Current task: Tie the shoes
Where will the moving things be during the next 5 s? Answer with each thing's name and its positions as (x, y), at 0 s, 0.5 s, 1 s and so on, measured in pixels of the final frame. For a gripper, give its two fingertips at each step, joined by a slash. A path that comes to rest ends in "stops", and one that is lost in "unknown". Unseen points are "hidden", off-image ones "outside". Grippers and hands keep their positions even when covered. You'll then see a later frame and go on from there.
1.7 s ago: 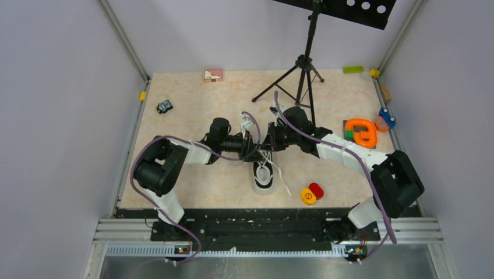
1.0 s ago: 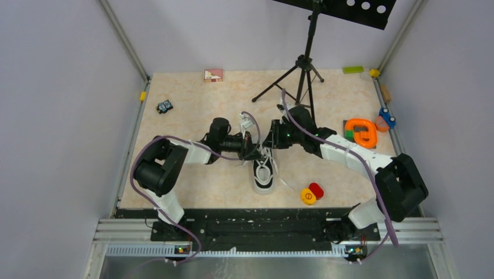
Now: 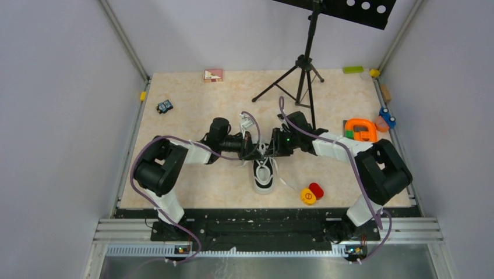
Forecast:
robot's right gripper: (266, 155)/(270, 155) (267, 155)/(267, 155) (268, 150)/(268, 150) (267, 157)/(267, 157) (267, 160)/(267, 160) (266, 160)/(266, 160) (266, 160)/(266, 160) (268, 159)/(269, 159) (273, 154)/(280, 155) (267, 151)/(275, 153) (266, 151)/(270, 152)

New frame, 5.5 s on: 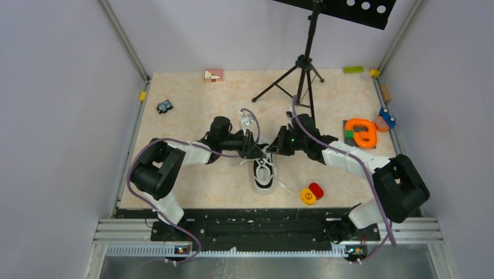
robot's right gripper: (267, 150)/(267, 150) (264, 147)/(264, 147) (262, 147)/(262, 147) (262, 147)/(262, 147) (272, 142)/(278, 144) (271, 159)/(278, 159) (264, 154)/(270, 154) (263, 153)/(264, 153) stops

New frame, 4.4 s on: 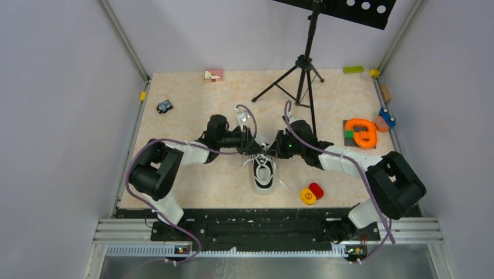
robot's right gripper: (266, 153)/(266, 153) (265, 154)/(265, 154) (265, 154)/(265, 154) (267, 156)/(267, 156) (269, 157)/(269, 157) (269, 159)/(272, 159) (262, 152)/(267, 152) (254, 153)/(260, 153) (256, 152)/(263, 151) stops

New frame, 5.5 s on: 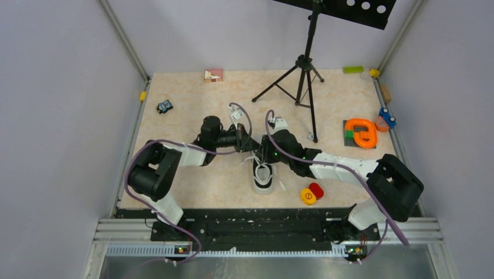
robot's right gripper: (257, 153)/(261, 152) (266, 146)/(271, 146) (264, 151)/(268, 151) (263, 155)/(266, 155) (266, 152)/(266, 152) (272, 157)/(272, 157) (271, 153)/(273, 153) (264, 163)/(269, 162) (266, 163)/(266, 163) (264, 156)/(264, 156) (265, 154)/(265, 154)

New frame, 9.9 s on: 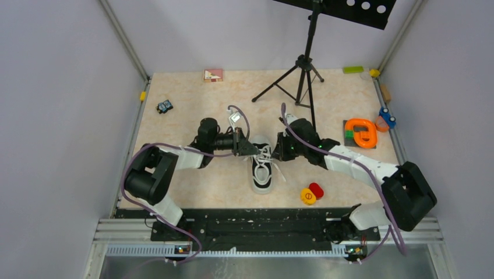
robot's right gripper: (272, 155)/(272, 155) (270, 157)/(274, 156) (266, 152)/(271, 151) (269, 152)/(269, 152) (268, 157)/(268, 157) (263, 162)/(263, 162) (267, 162)/(267, 162) (271, 162)/(271, 161) (267, 161)/(267, 161) (264, 166)/(264, 166) (265, 164)/(268, 162)

